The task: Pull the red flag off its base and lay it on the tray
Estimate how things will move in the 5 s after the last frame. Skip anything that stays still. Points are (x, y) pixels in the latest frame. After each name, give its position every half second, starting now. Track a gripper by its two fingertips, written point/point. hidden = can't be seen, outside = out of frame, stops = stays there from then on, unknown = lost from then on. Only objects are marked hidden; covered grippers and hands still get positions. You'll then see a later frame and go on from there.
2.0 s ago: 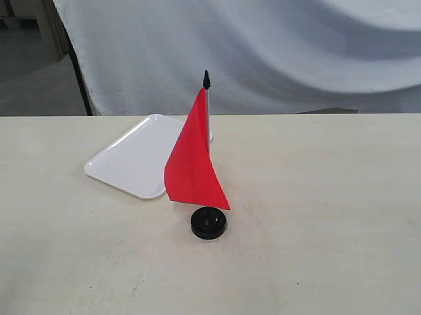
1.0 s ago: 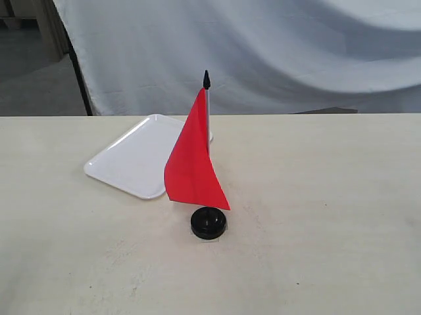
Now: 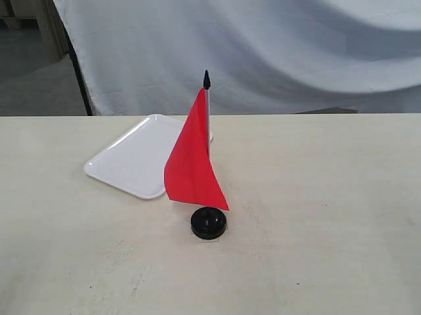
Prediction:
red flag on pole: (196, 157) (196, 157) (196, 157) (196, 157) (196, 157) (190, 137) (179, 103) (160, 92) (164, 119) (168, 145) (168, 151)
robot's right gripper: outside (300, 189)/(300, 189) (249, 223)/(252, 220) (216, 235)/(243, 194) (179, 197)/(213, 160) (192, 174)/(201, 166) (198, 130)/(200, 128) (183, 119)/(183, 118) (175, 134)/(175, 132) (175, 133)/(175, 128) (163, 148)/(168, 114)

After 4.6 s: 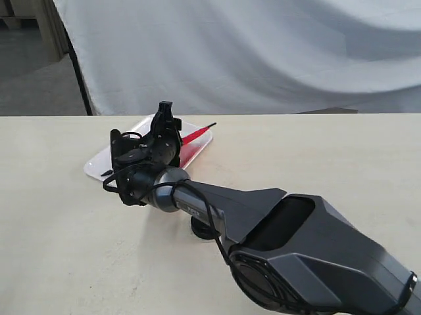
robot's right gripper: (174, 143)/(175, 120) (158, 145)/(163, 115) (151, 160)/(151, 160) (255, 170)/(255, 170) outside outside outside outside outside outside outside

